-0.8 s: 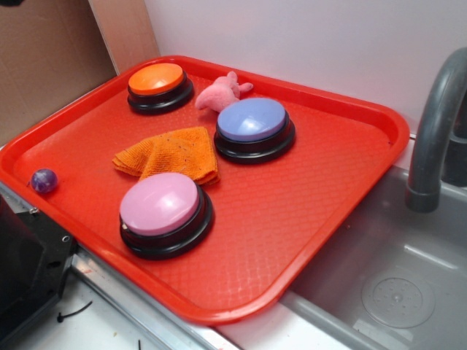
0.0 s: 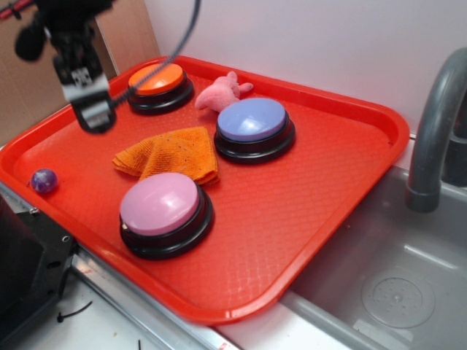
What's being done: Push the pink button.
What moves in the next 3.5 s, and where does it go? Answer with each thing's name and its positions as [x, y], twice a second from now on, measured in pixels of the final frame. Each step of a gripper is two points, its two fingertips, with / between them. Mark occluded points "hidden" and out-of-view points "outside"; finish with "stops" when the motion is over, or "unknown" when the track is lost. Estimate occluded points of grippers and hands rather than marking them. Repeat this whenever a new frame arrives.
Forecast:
robot's right gripper: [91, 75]/[107, 114] [140, 160]/[133, 207] [153, 184]/[142, 231] [142, 164]/[136, 215] [133, 122]/[130, 167] [123, 95]/[122, 134] [111, 71]/[117, 109] [100, 49]/[110, 82]

